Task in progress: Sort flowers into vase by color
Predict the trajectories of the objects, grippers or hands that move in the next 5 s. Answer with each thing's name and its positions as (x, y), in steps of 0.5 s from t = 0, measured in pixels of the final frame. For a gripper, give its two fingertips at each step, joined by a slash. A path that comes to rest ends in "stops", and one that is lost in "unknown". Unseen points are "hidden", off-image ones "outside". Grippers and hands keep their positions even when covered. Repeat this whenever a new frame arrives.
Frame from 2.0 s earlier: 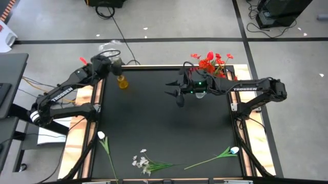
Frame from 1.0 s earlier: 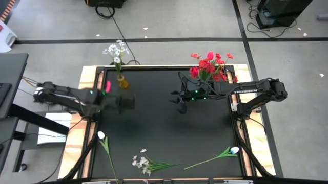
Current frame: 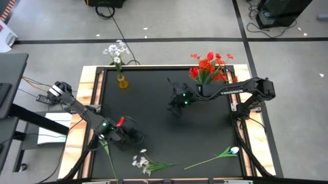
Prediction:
white tulip: (216, 157) (216, 157) (216, 157) (217, 157) (217, 158) (218, 159) (203, 154) (183, 147) (166, 133) (152, 135) (141, 134)
left gripper: (133, 145)/(138, 139) (158, 145)/(163, 139) (167, 144)/(173, 139) (167, 144)/(172, 140) (166, 145)/(172, 141) (166, 146)/(172, 142) (156, 150)/(161, 143) (144, 154)/(148, 144) (138, 154)/(139, 142) (138, 149)/(136, 136) (134, 146)/(131, 134)
right gripper: (167, 110)/(169, 103) (191, 121)/(189, 113) (208, 139)/(207, 130) (211, 150)/(209, 140) (208, 152)/(205, 142) (204, 154)/(201, 143) (193, 150)/(190, 142) (179, 144)/(177, 140) (166, 131)/(164, 130) (153, 133)/(152, 131) (142, 132)/(141, 130)

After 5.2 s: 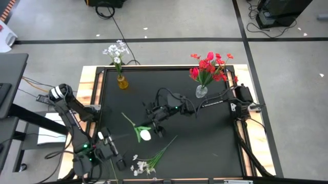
white tulip: (138, 129) (138, 126) (138, 124) (139, 125) (140, 125) (137, 114) (133, 90) (129, 68) (133, 61) (134, 65) (122, 66)
left gripper: (131, 146)/(129, 134) (133, 136)/(129, 125) (134, 127)/(130, 118) (134, 124)/(131, 118) (134, 121)/(133, 119) (134, 113)/(133, 112) (133, 94)/(131, 93) (131, 75)/(129, 74) (134, 65)/(132, 64) (136, 66)/(134, 65) (123, 67)/(121, 66)
right gripper: (137, 127)/(136, 125) (137, 124)/(135, 122) (136, 122)/(135, 120) (136, 122)/(135, 120) (139, 124)/(137, 119) (146, 123)/(143, 115) (152, 116)/(149, 107) (156, 102)/(154, 95) (158, 75)/(159, 69) (165, 60)/(167, 56) (170, 53)/(172, 50)

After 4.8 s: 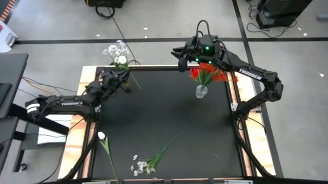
white tulip: (127, 70) (116, 63) (110, 62) (109, 62) (111, 63) (112, 64) (111, 66) (109, 69) (105, 72) (106, 70) (111, 64)
left gripper: (129, 72)/(127, 71) (117, 64)/(115, 63) (110, 61)/(108, 61) (109, 61)/(107, 61) (112, 63)/(110, 62) (113, 64)/(112, 63) (115, 67)/(113, 66) (116, 70)/(114, 68) (116, 72)/(115, 71) (116, 71)/(114, 68) (115, 65)/(107, 57)
right gripper: (171, 53)/(172, 49) (170, 54)/(172, 51) (171, 55)/(172, 52) (171, 54)/(172, 51) (170, 53)/(172, 51) (170, 54)/(172, 52) (172, 60)/(173, 57) (174, 65)/(175, 62) (171, 74)/(172, 72) (168, 86)/(169, 84) (167, 84)/(168, 82)

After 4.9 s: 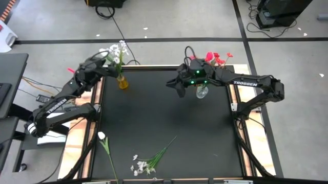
left gripper: (115, 65)/(107, 57) (116, 64)/(109, 56) (114, 65)/(107, 56) (123, 82)/(119, 73) (146, 113)/(147, 106) (157, 124)/(160, 119) (154, 138)/(158, 132) (133, 157)/(138, 149) (123, 159)/(129, 150) stops
right gripper: (166, 85)/(167, 83) (171, 79)/(172, 76) (176, 74)/(176, 72) (195, 64)/(196, 61) (199, 86)/(199, 83) (191, 110)/(191, 106) (189, 125)/(188, 121) (177, 144)/(175, 139) (165, 151)/(164, 144) (162, 152)/(161, 146) (163, 151)/(162, 147)

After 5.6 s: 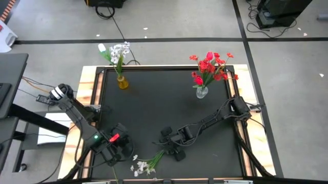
white blossom bunch with grassy leaves: (150, 161) (149, 148) (151, 108) (137, 90) (129, 94) (128, 95) (125, 96) (125, 90) (124, 76) (112, 64) (113, 58)
left gripper: (124, 156)/(130, 148) (129, 153)/(135, 145) (129, 147)/(135, 138) (129, 133)/(132, 124) (143, 112)/(136, 102) (147, 109)/(143, 100) (146, 104)/(145, 102) (141, 95)/(140, 94) (134, 84)/(132, 83) (123, 74)/(121, 72) (126, 67)/(125, 65)
right gripper: (165, 151)/(163, 149) (165, 145)/(163, 143) (167, 113)/(166, 111) (156, 104)/(156, 102) (149, 109)/(149, 107) (147, 111)/(148, 109) (149, 112)/(150, 108) (159, 113)/(160, 107) (166, 111)/(167, 105) (163, 102)/(165, 96) (160, 91)/(162, 86)

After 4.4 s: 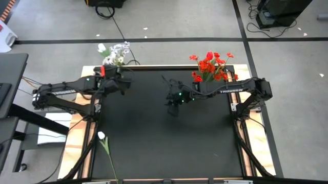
white blossom bunch with grassy leaves: (115, 65) (111, 59) (115, 58) (108, 61) (108, 59) (110, 56) (109, 56) (108, 57) (110, 60) stops
left gripper: (125, 76)/(124, 74) (124, 68)/(122, 66) (129, 66)/(127, 65) (122, 70)/(121, 69) (122, 68)/(120, 66) (121, 65)/(120, 63) (118, 65)/(116, 64) (117, 66)/(116, 64) (117, 68)/(113, 62) (115, 71)/(109, 62) (117, 76)/(112, 68)
right gripper: (165, 105)/(166, 99) (160, 93)/(162, 87) (160, 88)/(162, 83) (161, 88)/(163, 83) (161, 86)/(163, 81) (161, 84)/(163, 79) (161, 82)/(164, 78) (161, 81)/(164, 77) (160, 84)/(163, 79) (160, 92)/(163, 88) (163, 105)/(166, 100)

